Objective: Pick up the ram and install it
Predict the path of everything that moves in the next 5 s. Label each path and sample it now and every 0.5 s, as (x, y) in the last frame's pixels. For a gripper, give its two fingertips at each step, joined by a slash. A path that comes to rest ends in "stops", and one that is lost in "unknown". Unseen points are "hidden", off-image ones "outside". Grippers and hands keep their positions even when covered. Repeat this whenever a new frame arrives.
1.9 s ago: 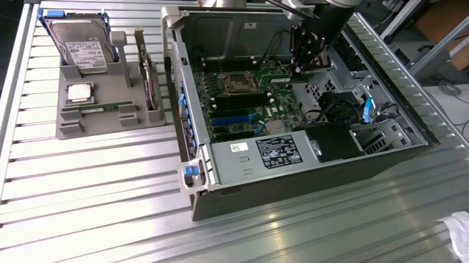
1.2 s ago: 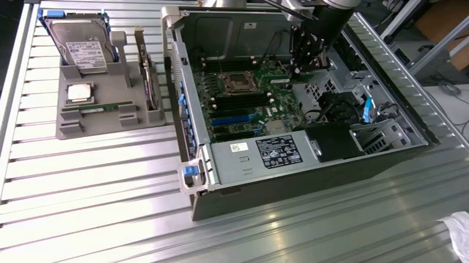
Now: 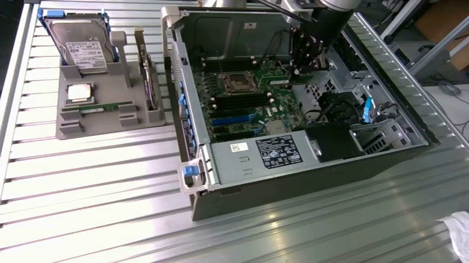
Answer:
green RAM stick: (286, 81) (285, 82) (283, 82) (279, 83) (274, 83) (270, 85) (263, 87) (259, 89) (255, 91) (252, 92) (250, 94)
black robot gripper: (292, 81)/(291, 77) (291, 82)/(290, 78) (289, 82)/(288, 78) (285, 83)/(284, 79) (281, 83)/(280, 80) (276, 85)/(275, 81) (270, 87)/(269, 83) (265, 89)/(264, 85) (262, 91)/(260, 87) (258, 92)/(256, 88) (256, 94)/(254, 90)

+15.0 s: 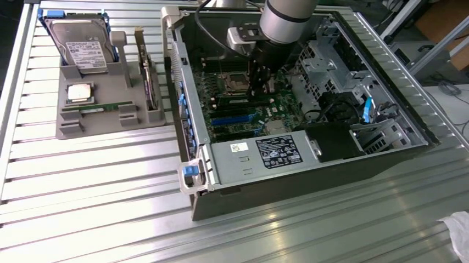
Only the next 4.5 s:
black robot gripper: (251, 100)/(250, 96) (250, 101)/(249, 97) (250, 101)/(249, 98) (250, 102)/(249, 99) (252, 101)/(251, 97) (255, 99)/(253, 94) (257, 98)/(256, 92) (260, 96)/(258, 90) (265, 94)/(263, 88) (270, 91)/(268, 85)

